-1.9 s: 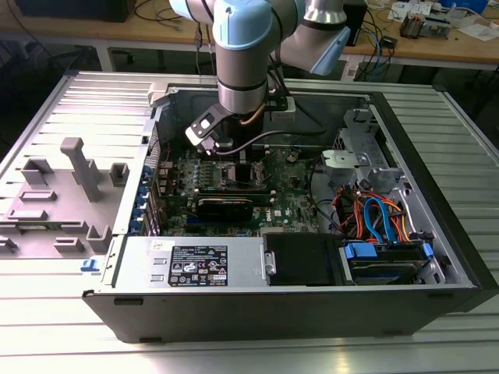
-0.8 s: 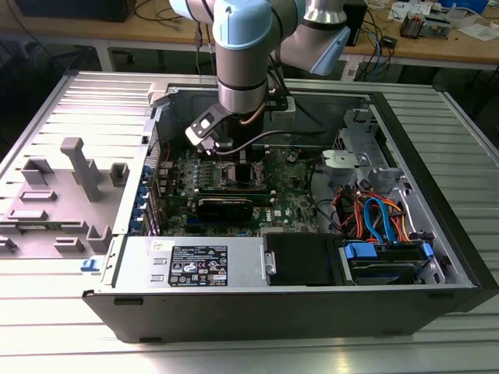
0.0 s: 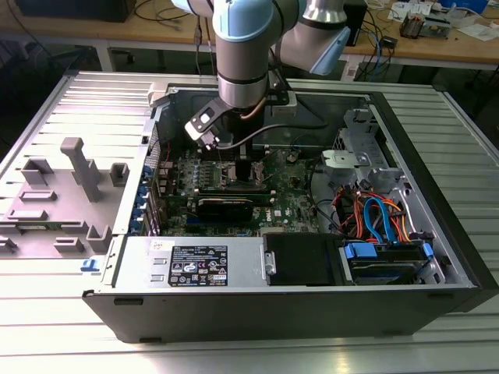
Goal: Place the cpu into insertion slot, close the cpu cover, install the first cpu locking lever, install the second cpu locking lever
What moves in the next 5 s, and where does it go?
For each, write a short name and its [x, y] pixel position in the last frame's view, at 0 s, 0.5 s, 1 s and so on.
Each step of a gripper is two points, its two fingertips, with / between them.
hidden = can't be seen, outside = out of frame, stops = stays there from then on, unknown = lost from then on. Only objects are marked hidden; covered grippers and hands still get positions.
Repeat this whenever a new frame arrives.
gripper: [243, 181]/[242, 161] [243, 179]/[242, 159] [243, 178]/[243, 158] [243, 178]/[243, 158] [243, 176]/[243, 163] [243, 170]/[243, 169] stops

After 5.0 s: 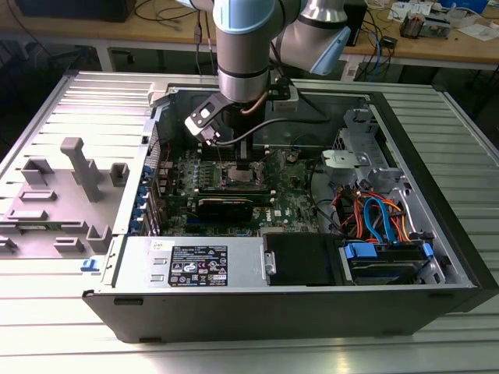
gripper: [243, 169]/[243, 168] [243, 167]/[243, 166] [243, 165]/[243, 164] [243, 162]/[243, 162] [244, 161]/[244, 161] [245, 161]/[245, 161] [253, 161]/[253, 161] [262, 158]/[262, 158] [267, 155]/[267, 155] [273, 155]/[273, 155] [283, 155]/[283, 155]

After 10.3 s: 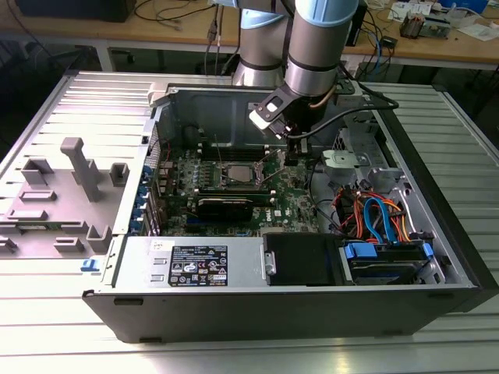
gripper: [291, 164]/[291, 164] [289, 164]/[289, 164] [287, 164]/[287, 164] [286, 164]/[286, 164] [286, 164]/[286, 164] [285, 164]/[285, 164] [285, 163]/[285, 163] [285, 162]/[285, 162] [283, 162]/[283, 162] stops

